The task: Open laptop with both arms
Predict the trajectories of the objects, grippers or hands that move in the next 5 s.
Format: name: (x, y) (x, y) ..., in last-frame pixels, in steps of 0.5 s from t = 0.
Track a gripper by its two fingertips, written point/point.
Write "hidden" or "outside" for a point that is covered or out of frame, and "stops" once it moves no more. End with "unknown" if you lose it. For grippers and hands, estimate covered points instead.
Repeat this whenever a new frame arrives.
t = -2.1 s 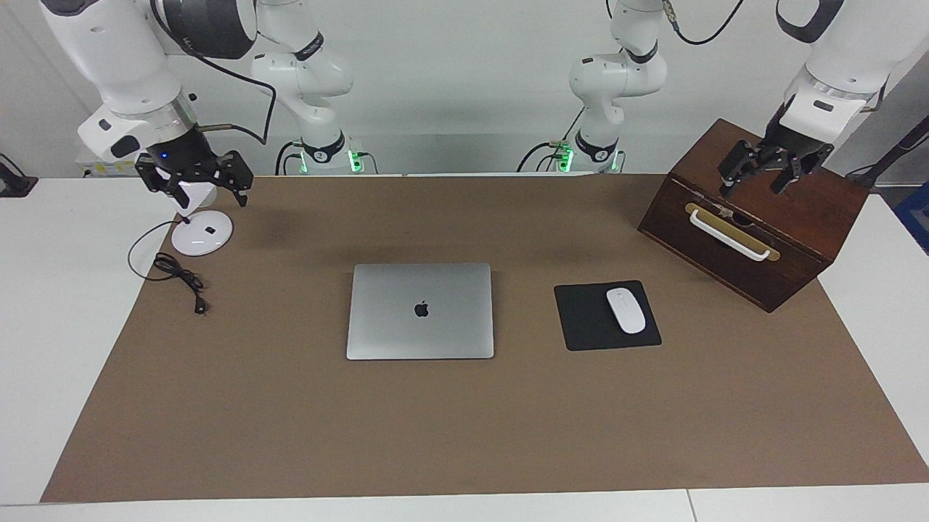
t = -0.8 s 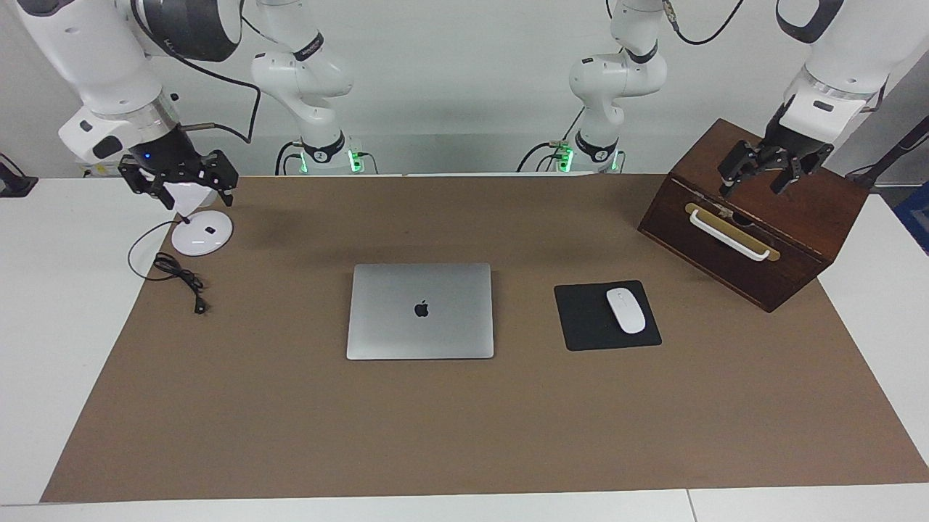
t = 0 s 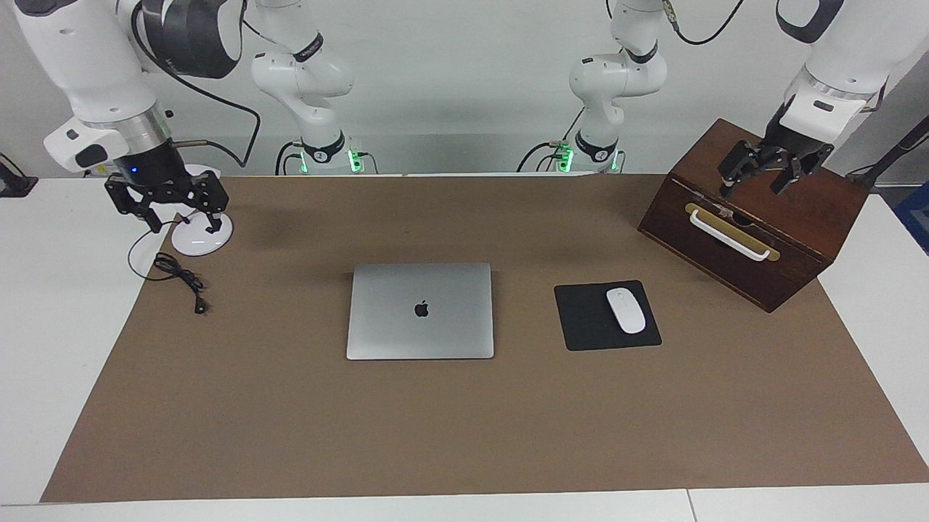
robot's left gripper: (727, 193)/(774, 189) (723, 193)/(770, 190) (725, 195)/(769, 191) (752, 204)/(754, 204) (729, 222)/(730, 222) (667, 238)/(668, 238) (612, 237)/(613, 237) (548, 235)/(548, 235) (517, 250)/(517, 250) (501, 254)/(502, 254) (491, 259)/(491, 259)
robot's right gripper: (159, 230)/(215, 228) (165, 278)/(220, 276) (202, 318)/(245, 314) (252, 321)/(280, 317) (321, 311)/(339, 307) (371, 295)/(390, 292) (371, 291)/(385, 292) (383, 276)/(398, 279) (397, 257)/(410, 262) stops

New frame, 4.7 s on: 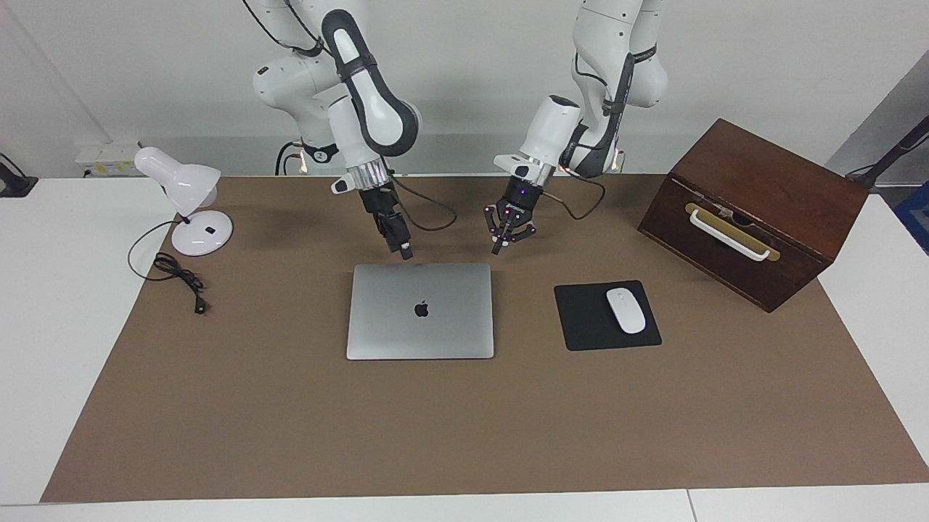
robot's left gripper: (494, 254)/(494, 255) (489, 262)/(489, 262) (487, 271)/(487, 272) (486, 277)/(486, 277) (486, 282)/(487, 282) stops
robot's right gripper: (396, 252)/(408, 259) (394, 253)/(406, 260) (386, 259)/(398, 267) (386, 260)/(399, 268) (390, 263)/(403, 271) (399, 271)/(413, 278) (410, 275)/(424, 281) (420, 279)/(434, 284) (429, 288)/(443, 288) (414, 315)/(428, 313) (406, 328)/(420, 323)

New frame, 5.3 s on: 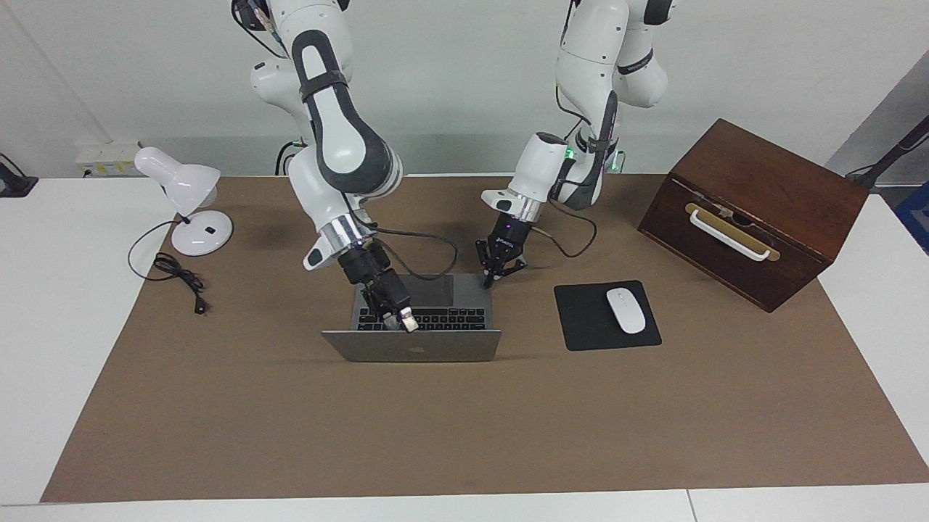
robot's left gripper: (487, 288)/(487, 288) (487, 288)/(487, 288) (487, 288)/(487, 288) (491, 291)/(492, 291) (498, 288)/(499, 288) (525, 281)/(525, 281) (550, 280)/(550, 280) (583, 270)/(597, 273) (610, 247)/(654, 254) (671, 217)/(716, 219) (706, 191)/(753, 191)
robot's right gripper: (399, 335)/(413, 330) (410, 338)/(431, 326) (455, 321)/(476, 312) (448, 334)/(481, 324) (406, 350)/(445, 341) (343, 342)/(387, 332) (230, 279)/(286, 269) (195, 197)/(249, 197) (205, 189)/(255, 189) (185, 191)/(241, 188) (182, 193)/(239, 190)

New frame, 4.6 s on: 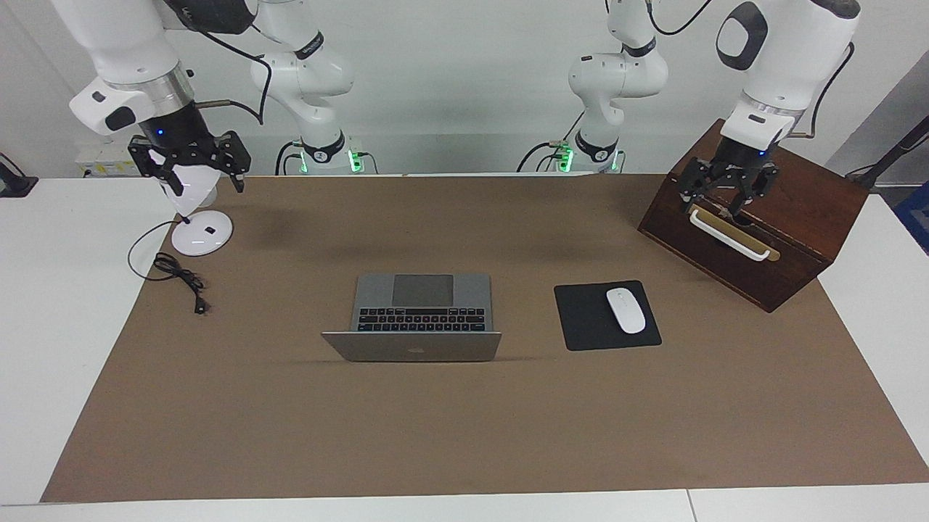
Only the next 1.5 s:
robot's left gripper: (685, 211)/(730, 212) (713, 188)/(761, 187) (727, 185)/(776, 183) (723, 194)/(770, 193)

